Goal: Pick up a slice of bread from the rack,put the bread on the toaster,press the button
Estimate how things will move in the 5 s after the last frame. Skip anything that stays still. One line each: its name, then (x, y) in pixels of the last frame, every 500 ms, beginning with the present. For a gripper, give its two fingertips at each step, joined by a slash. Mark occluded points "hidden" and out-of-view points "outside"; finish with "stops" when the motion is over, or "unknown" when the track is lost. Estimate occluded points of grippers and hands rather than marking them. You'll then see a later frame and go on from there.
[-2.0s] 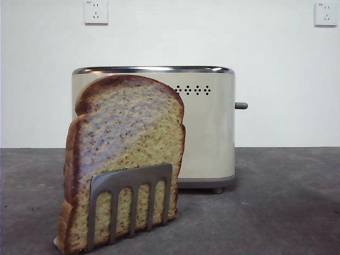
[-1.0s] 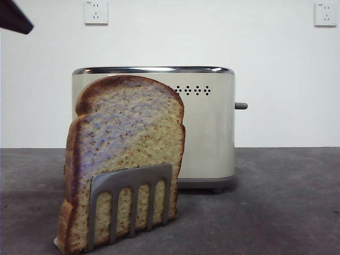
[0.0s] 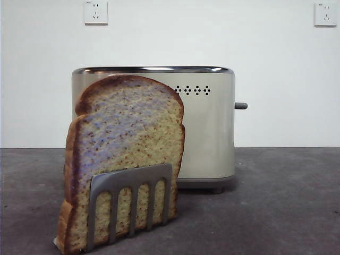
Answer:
slice of bread: (123, 160) (123, 160) (123, 160) (123, 160) (123, 160) (125, 161) (124, 145) (120, 103) (122, 32) hidden (144, 8)
left gripper: outside (129, 7)/(136, 1) (123, 40)/(159, 15) (125, 80)/(183, 57) (129, 118)/(171, 120) (139, 118)/(156, 118) (140, 101)/(147, 103) (130, 58)/(136, 58) outside outside outside

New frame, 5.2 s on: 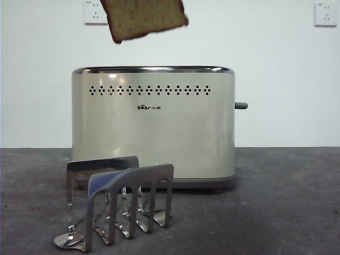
slice of bread: (144, 8) (148, 23) (147, 34) (151, 48) (158, 66) (158, 75) (157, 77) (155, 78) stops
left gripper: outside outside (147, 15)/(147, 13) (154, 33)/(155, 31) (164, 50)/(165, 49) (163, 59)/(162, 59) (161, 62)/(157, 62) outside outside outside outside
right gripper: outside outside outside outside outside outside outside outside (258, 50)/(259, 53) (241, 80)/(242, 82) (240, 100)/(241, 103)

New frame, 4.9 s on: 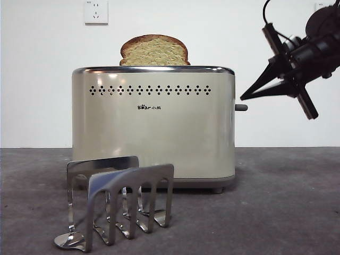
slice of bread: (155, 78) (155, 97) (155, 108) (155, 108) (155, 108) (154, 88) (154, 77) stops
gray toaster lever: (241, 108) (241, 126) (241, 140) (241, 140) (241, 139) (241, 118) (241, 107) stops
right gripper: (240, 97)/(242, 100) (237, 119)/(239, 121) (237, 133)/(239, 135) (237, 133)/(239, 135) (237, 132)/(239, 135) (247, 90)/(248, 92) outside outside outside outside outside

